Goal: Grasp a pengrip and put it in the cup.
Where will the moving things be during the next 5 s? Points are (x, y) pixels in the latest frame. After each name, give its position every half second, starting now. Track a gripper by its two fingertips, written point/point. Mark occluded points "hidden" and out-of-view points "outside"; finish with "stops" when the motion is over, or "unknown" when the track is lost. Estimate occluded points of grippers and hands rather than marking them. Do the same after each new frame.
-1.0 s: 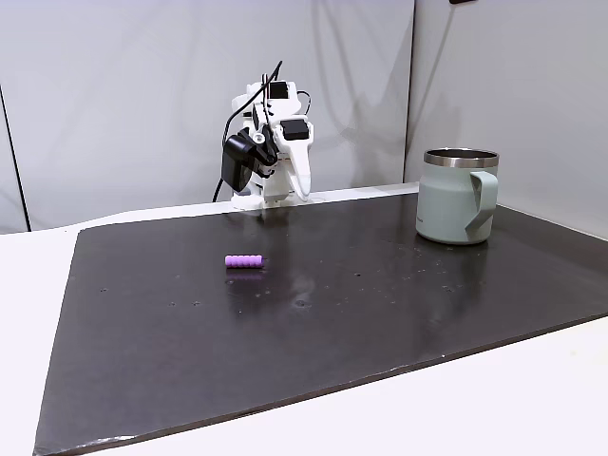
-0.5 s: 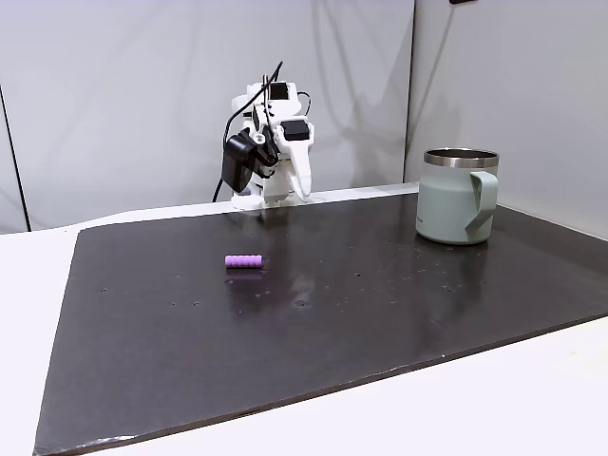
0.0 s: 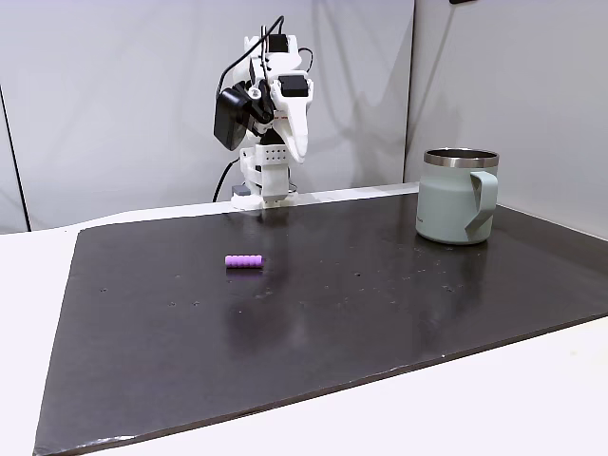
purple pengrip: (244, 261) (244, 261) (244, 261) (244, 261) (244, 261) (244, 262) (286, 189) (329, 116) hidden hidden hidden
white robot gripper: (303, 156)/(301, 162) (263, 157)/(263, 161) (252, 207)/(253, 204) (240, 257)/(243, 248) (229, 280)/(234, 261) (231, 270)/(234, 263) (274, 195)/(274, 190) (317, 120)/(314, 118) (382, 118)/(363, 124) (448, 117)/(411, 131) (500, 116)/(449, 136)

